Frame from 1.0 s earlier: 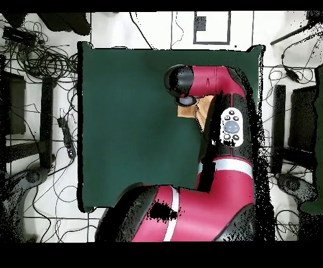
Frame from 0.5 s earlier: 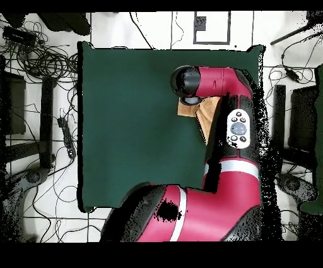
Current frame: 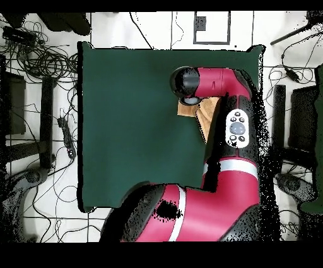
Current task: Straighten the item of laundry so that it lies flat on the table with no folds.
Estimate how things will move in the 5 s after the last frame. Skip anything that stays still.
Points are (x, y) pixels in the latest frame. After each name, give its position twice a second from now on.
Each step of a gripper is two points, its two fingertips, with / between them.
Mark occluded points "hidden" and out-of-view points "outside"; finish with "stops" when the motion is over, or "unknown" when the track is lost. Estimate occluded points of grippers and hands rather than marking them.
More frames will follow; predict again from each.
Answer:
tan cloth: (204, 110) (204, 110) (204, 110) (204, 110) (204, 108) (204, 105) (203, 103) (202, 98) (201, 90) (197, 81) (189, 75)
gripper: (192, 93)/(201, 93) (195, 95)/(195, 95) (195, 95)/(195, 95) (195, 95)/(195, 95) (197, 93)/(197, 93) (196, 92)/(196, 92) (198, 87)/(198, 87) (200, 81)/(200, 81) (201, 70)/(201, 70) (202, 58)/(202, 58) (187, 58)/(187, 58)

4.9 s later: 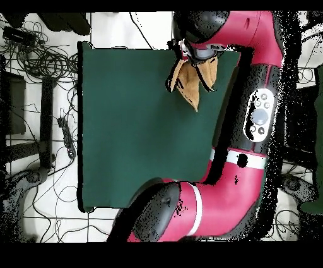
tan cloth: (193, 75) (174, 76) (160, 88) (160, 99) (162, 103) (164, 122) (177, 144) (188, 148) (187, 160) (173, 167) (156, 153)
gripper: (191, 57)/(191, 57) (175, 61)/(175, 61) (164, 72)/(164, 72) (160, 77)/(160, 77) (161, 81)/(161, 81) (162, 104)/(162, 104) (179, 141)/(179, 141) (197, 160)/(197, 160) (195, 158)/(195, 158) (182, 159)/(182, 159) (159, 163)/(159, 163)

